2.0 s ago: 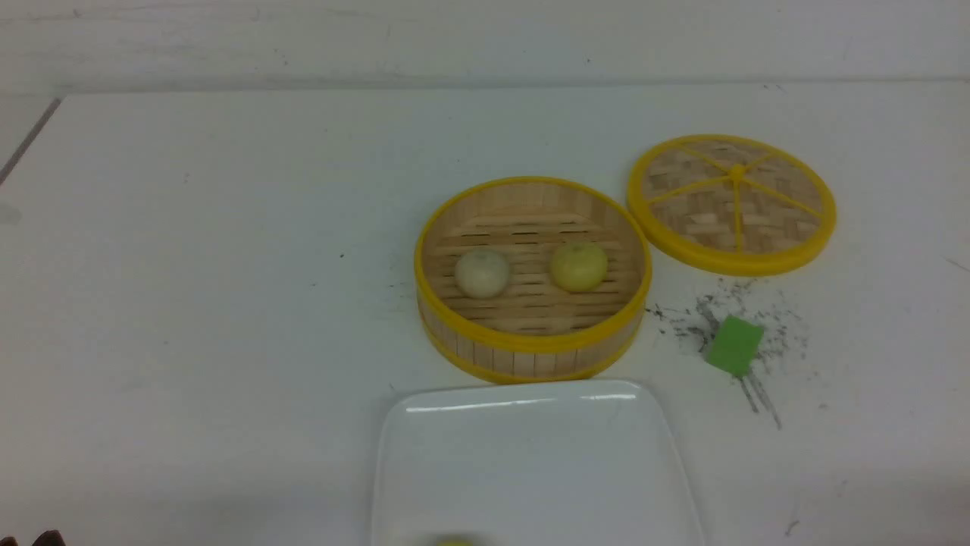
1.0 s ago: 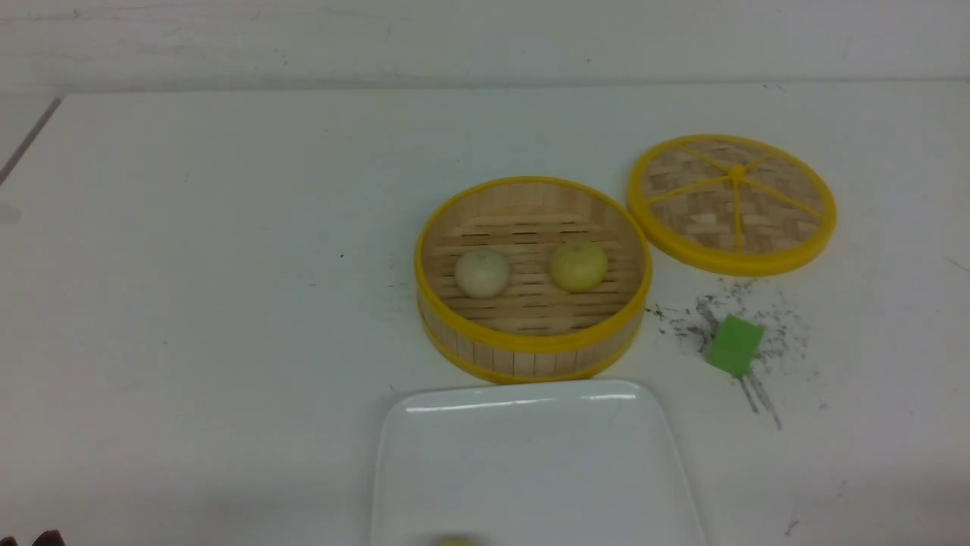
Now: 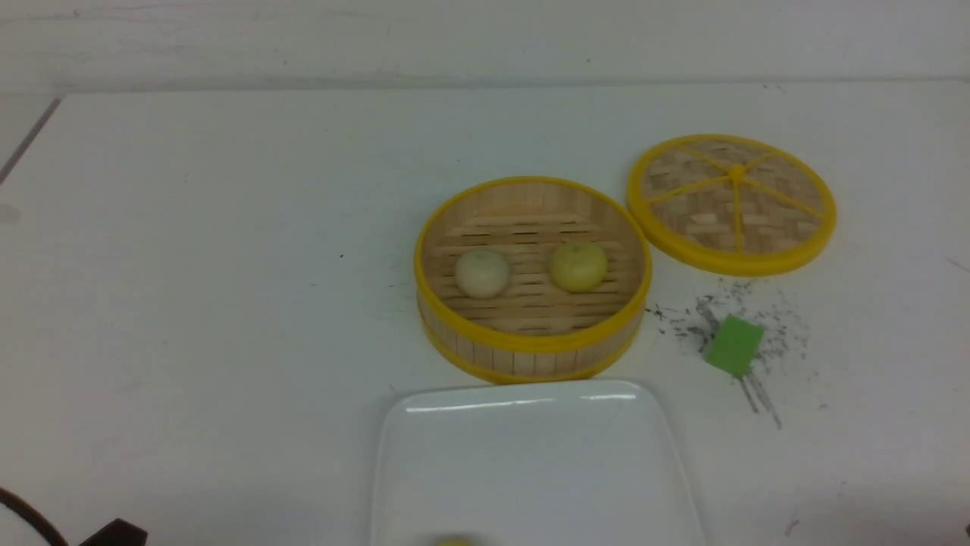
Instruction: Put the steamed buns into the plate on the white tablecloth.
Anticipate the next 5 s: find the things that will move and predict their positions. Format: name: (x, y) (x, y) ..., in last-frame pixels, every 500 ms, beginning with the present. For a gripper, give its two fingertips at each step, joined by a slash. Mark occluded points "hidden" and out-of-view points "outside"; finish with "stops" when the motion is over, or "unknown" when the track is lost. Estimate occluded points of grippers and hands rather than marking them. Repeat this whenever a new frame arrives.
yellow steamed bun: (579, 267) (579, 267) (579, 267) (579, 267) (579, 267) (586, 276) (622, 320) (620, 405) (608, 499) stops
robot's left gripper: outside/(121, 536) (51, 461)/(59, 450) (133, 428)/(139, 425) (207, 444)/(250, 430) (228, 422)/(273, 405) (229, 420)/(273, 404) (227, 418)/(271, 402) (225, 418)/(269, 402) (255, 341)/(278, 331) (422, 274)/(434, 273) (459, 254)/(502, 259)
robot's right gripper: outside outside outside (706, 474)/(715, 469) (580, 253)/(630, 234) (550, 252)/(585, 237) (611, 219)/(614, 218) (552, 470)/(581, 457) (724, 339)/(741, 330) outside outside

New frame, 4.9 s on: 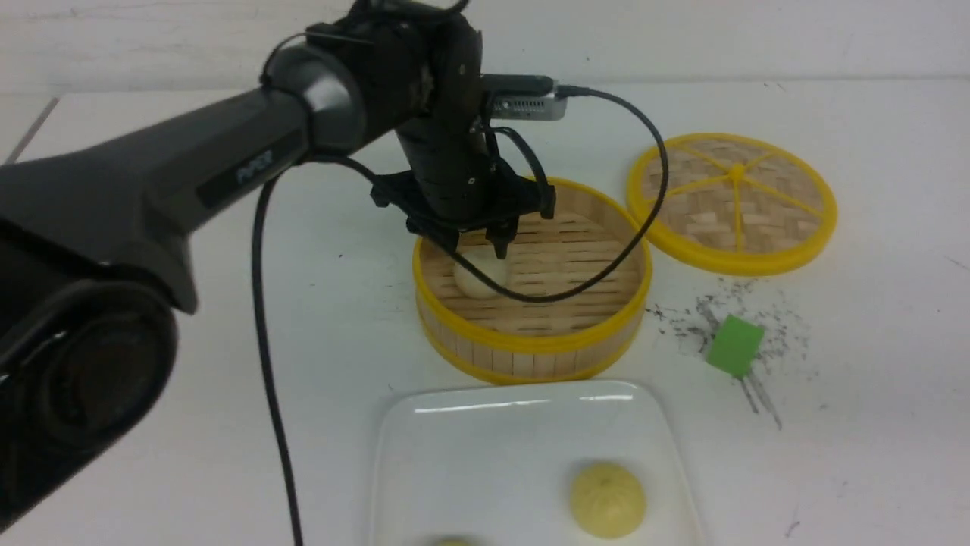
white steamed bun: (482, 273) (465, 264) (493, 451) (518, 504) stops
robot's left gripper: (458, 245)/(504, 249) (468, 252)/(471, 252) (496, 435)/(501, 437) (510, 488)/(544, 495) (513, 417)/(577, 429) (532, 414)/(533, 414) (527, 412)/(528, 412) (474, 341)/(475, 341) (331, 339)/(333, 339) outside (387, 502)/(391, 504)

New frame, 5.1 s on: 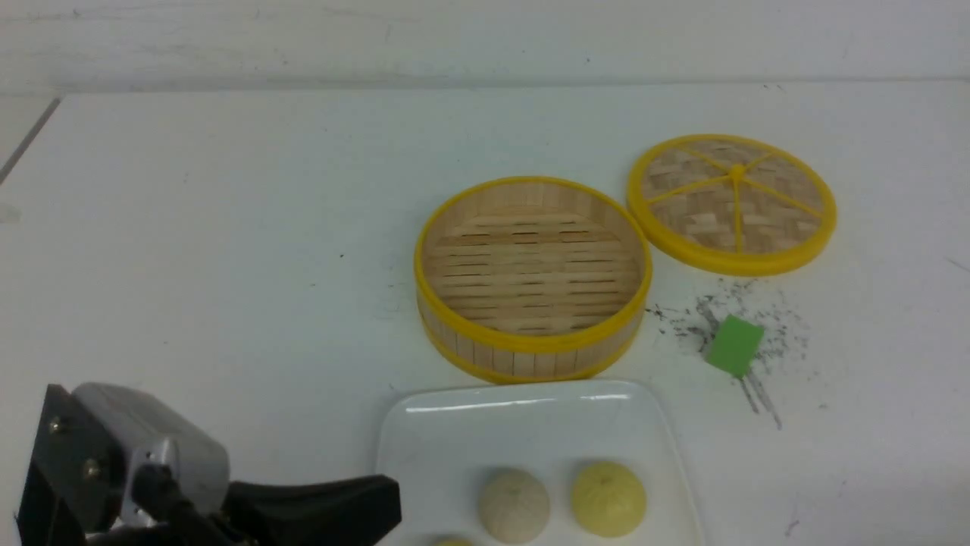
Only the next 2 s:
robot's left gripper: (387, 502)/(391, 505) (200, 427)/(207, 430) (0, 520)/(11, 518) outside outside

